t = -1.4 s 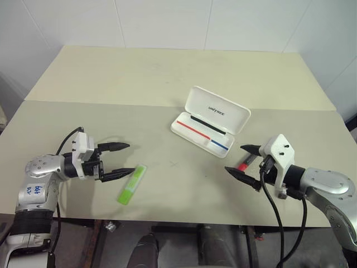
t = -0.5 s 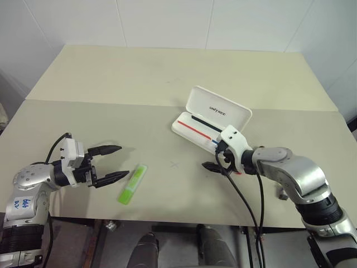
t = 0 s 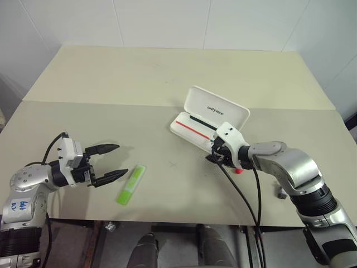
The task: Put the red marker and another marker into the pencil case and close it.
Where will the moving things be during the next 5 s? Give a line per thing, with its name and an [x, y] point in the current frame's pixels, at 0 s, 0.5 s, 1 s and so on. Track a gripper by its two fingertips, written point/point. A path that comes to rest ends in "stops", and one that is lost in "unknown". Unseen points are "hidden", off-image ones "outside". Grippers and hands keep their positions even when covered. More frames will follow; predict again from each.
white pencil case: [210, 121] [203, 134] [196, 146] [191, 156] [190, 156] [190, 155] stops
red-capped black marker: [249, 159] [249, 159] [249, 159] [249, 159] [249, 159] [249, 159] [249, 159] [249, 160] [250, 160] [251, 156] [245, 150]
left gripper: [119, 146]/[128, 170] [123, 143]/[130, 168] [126, 141]/[131, 166] [128, 139]/[132, 166] [127, 140]/[129, 167] [125, 141]/[127, 169] [126, 141]/[126, 170] [128, 144]/[129, 172] [129, 149]/[130, 178] [130, 147]/[131, 176] [133, 144]/[133, 173]
right gripper: [211, 147]/[205, 157] [210, 161]/[207, 169] [210, 175]/[208, 180] [209, 185]/[210, 191] [208, 180]/[209, 194] [206, 175]/[209, 198] [214, 167]/[217, 196] [234, 154]/[236, 179] [236, 154]/[240, 174] [235, 153]/[238, 162] [227, 147]/[229, 154]

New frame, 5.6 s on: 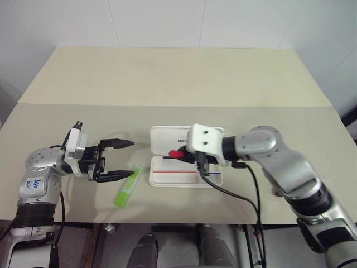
red-capped black marker: [193, 156] [188, 157] [185, 162] [185, 162] [185, 162] [185, 162] [185, 162] [185, 162] [185, 162] [185, 162] [187, 159]
green highlighter: [131, 185] [131, 185] [131, 185] [131, 185] [131, 185] [129, 184] [131, 176] [131, 150] [155, 166] [175, 173] [178, 171]
left gripper: [135, 143]/[135, 172] [134, 146]/[135, 173] [134, 145]/[136, 173] [127, 147]/[138, 167] [116, 171]/[133, 183] [124, 171]/[137, 182] [134, 166]/[140, 173] [136, 138]/[140, 150] [163, 156]/[164, 169] [184, 165]/[184, 178] [188, 164]/[188, 176]
right gripper: [176, 150]/[177, 159] [172, 149]/[172, 162] [170, 149]/[168, 173] [187, 149]/[187, 180] [204, 150]/[204, 180] [207, 147]/[206, 176] [213, 148]/[211, 178] [221, 154]/[218, 184] [229, 154]/[224, 183] [231, 152]/[226, 181] [232, 152]/[226, 180]

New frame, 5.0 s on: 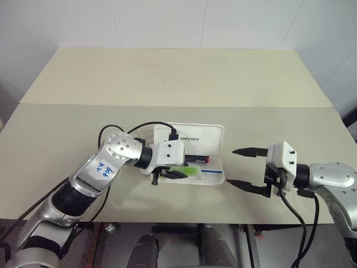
left gripper: [188, 164]/[188, 176] [187, 163]/[187, 176] [186, 161]/[186, 174] [189, 161]/[188, 174] [189, 152]/[187, 178] [191, 151]/[189, 179] [183, 150]/[180, 180] [158, 150]/[160, 181] [161, 149]/[163, 181] [164, 149]/[167, 181] [165, 148]/[168, 180]
right gripper: [232, 152]/[226, 180] [233, 151]/[226, 179] [233, 152]/[225, 180] [232, 152]/[225, 180] [232, 152]/[225, 180] [236, 156]/[230, 184] [255, 159]/[253, 184] [273, 174]/[274, 200] [278, 173]/[280, 199] [283, 172]/[286, 198] [278, 174]/[281, 194]

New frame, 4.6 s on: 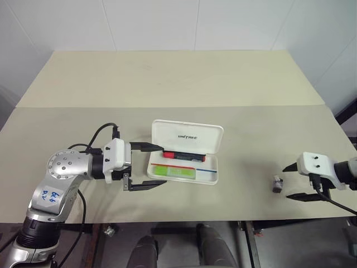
small dark wrapped eraser: [281, 188] [278, 187] [275, 185] [262, 173] [229, 151] [215, 165] [203, 176] [205, 175] [206, 176] [210, 177] [211, 178]
left gripper: [164, 149]/[167, 181] [165, 148]/[168, 180] [165, 147]/[169, 179] [163, 146]/[165, 178] [153, 146]/[153, 177] [152, 142]/[154, 174] [152, 140]/[154, 171] [153, 140]/[155, 171] [155, 140]/[156, 171] [154, 137]/[156, 168] [153, 129]/[157, 157]
right gripper: [282, 171]/[286, 197] [277, 174]/[280, 194] [272, 178]/[274, 190] [260, 169]/[260, 177] [227, 147]/[225, 155] [212, 160]/[211, 169] [202, 170]/[200, 182] [208, 164]/[205, 190] [204, 151]/[200, 176] [211, 150]/[207, 176] [220, 145]/[213, 172]

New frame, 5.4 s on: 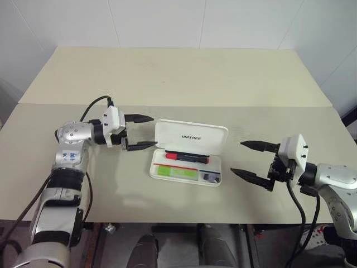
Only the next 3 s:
white pencil case: [189, 152] [189, 152] [189, 153] [189, 159] [188, 167] stops
left gripper: [154, 119]/[158, 142] [156, 119]/[156, 121] [168, 125]/[168, 128] [176, 131]/[176, 132] [181, 154]/[180, 156] [179, 162]/[178, 164] [186, 137]/[186, 139]
right gripper: [240, 143]/[230, 169] [250, 139]/[239, 165] [258, 137]/[249, 167] [272, 141]/[271, 175] [268, 140]/[267, 175] [263, 140]/[263, 175] [258, 139]/[258, 173]

